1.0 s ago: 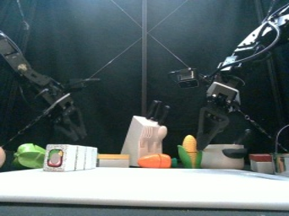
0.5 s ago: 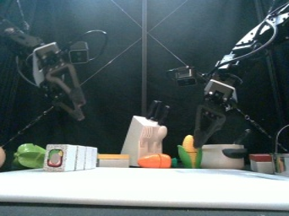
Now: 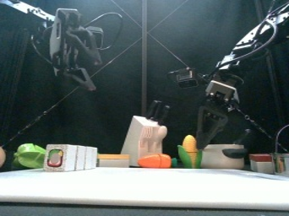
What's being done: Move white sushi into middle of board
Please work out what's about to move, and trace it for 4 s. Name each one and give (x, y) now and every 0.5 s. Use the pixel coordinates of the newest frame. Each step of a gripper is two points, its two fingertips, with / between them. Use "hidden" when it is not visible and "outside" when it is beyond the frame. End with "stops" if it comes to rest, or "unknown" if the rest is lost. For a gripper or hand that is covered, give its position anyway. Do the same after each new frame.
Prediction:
white toy sushi roll: (70, 158) (70, 158) (70, 158) (70, 158) (70, 158) (83, 154) (117, 148) (153, 153) (148, 159)
left gripper: (98, 64)/(93, 90) (98, 77)/(86, 92) (89, 110)/(70, 119) (93, 142)/(69, 148) (94, 158)/(70, 157) (104, 157)/(80, 157) (138, 148)/(109, 152) (172, 153)/(141, 157) (167, 159)/(135, 161)
right gripper: (200, 150)/(198, 148) (200, 150)/(198, 148) (200, 151)/(198, 149) (200, 151)/(199, 149) (205, 154)/(203, 152) (217, 156)/(214, 154) (228, 155)/(224, 152) stops

